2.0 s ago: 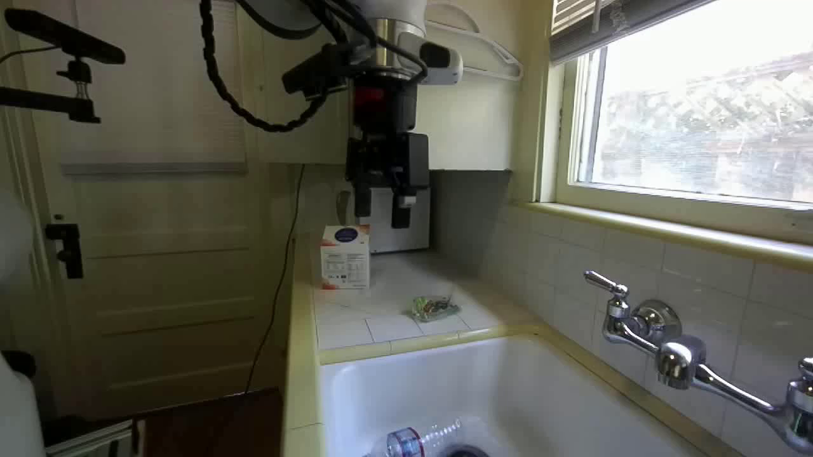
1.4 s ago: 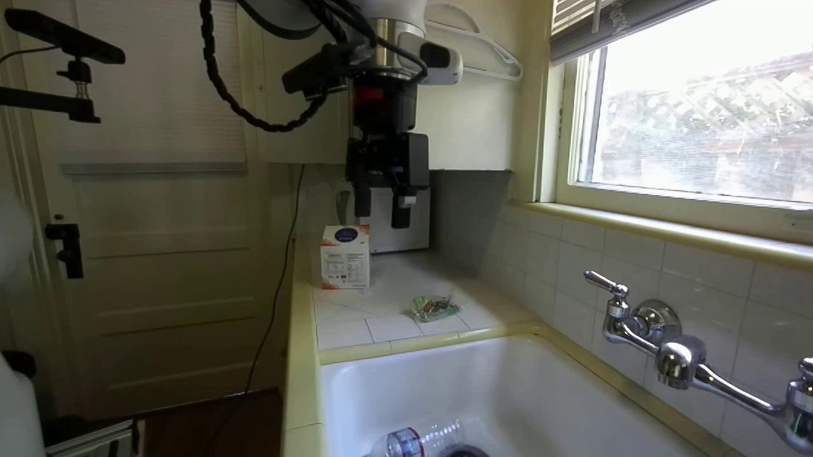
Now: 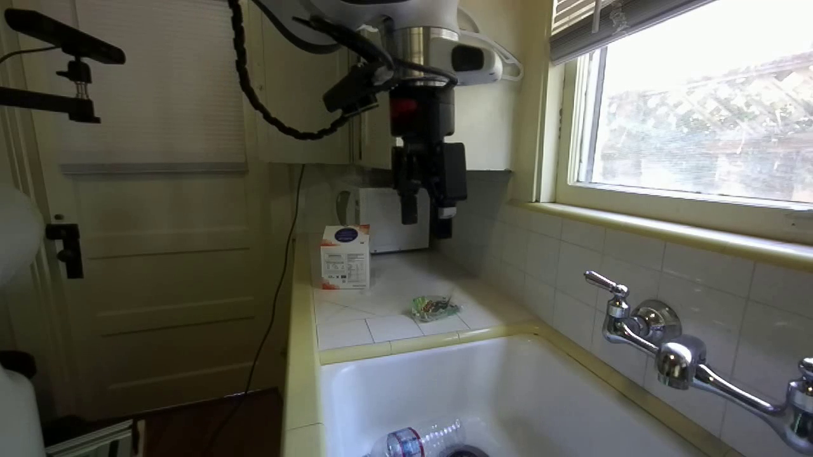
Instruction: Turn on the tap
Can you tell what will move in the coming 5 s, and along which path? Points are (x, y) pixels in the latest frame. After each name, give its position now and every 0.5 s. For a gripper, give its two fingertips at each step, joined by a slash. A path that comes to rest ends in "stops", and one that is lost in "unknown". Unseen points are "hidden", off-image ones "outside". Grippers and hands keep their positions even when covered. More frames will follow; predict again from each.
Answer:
gripper: (441, 239)/(409, 226) (553, 266)/(512, 249) (677, 264)/(615, 251) (809, 289)/(710, 274) outside/(732, 283) outside/(762, 314) outside outside outside outside outside

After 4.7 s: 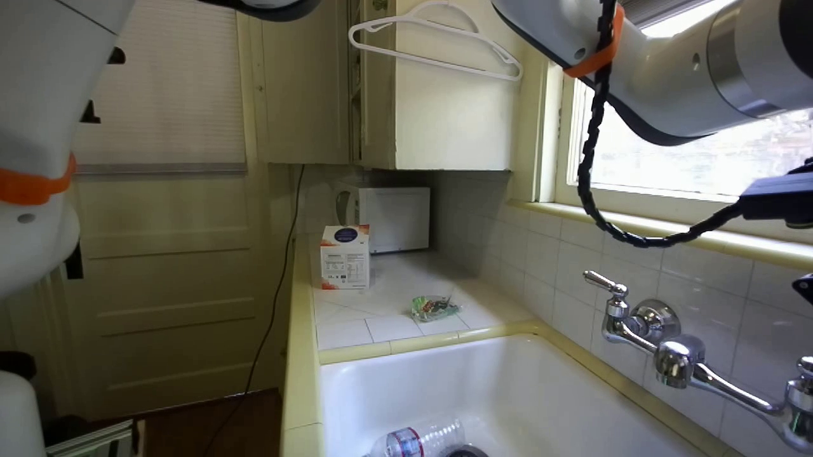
gripper: outside outside outside (786, 275)/(784, 275) (647, 241)/(646, 241) (570, 250)/(569, 249) (586, 259)/(585, 259) (609, 261)/(609, 261) (605, 279)/(605, 279) (596, 286)/(595, 286) (593, 290)/(593, 289)

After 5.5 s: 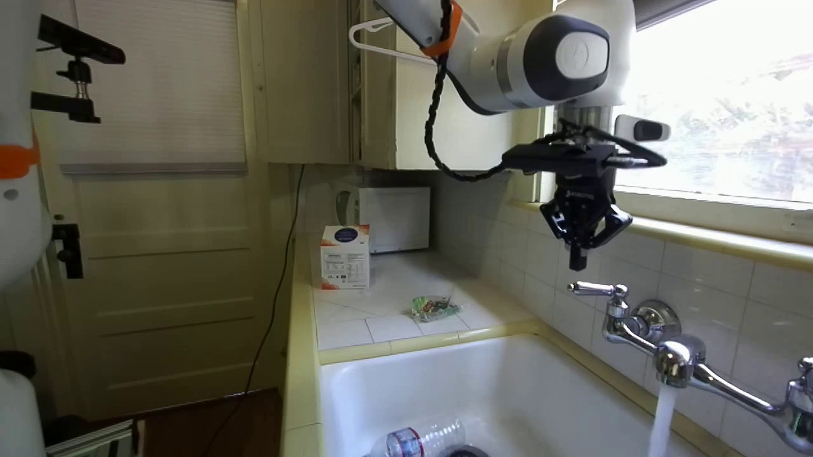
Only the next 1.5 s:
gripper: (578, 270)/(578, 270) (599, 209)/(579, 208) (623, 162)/(554, 167) (631, 128)/(556, 144)

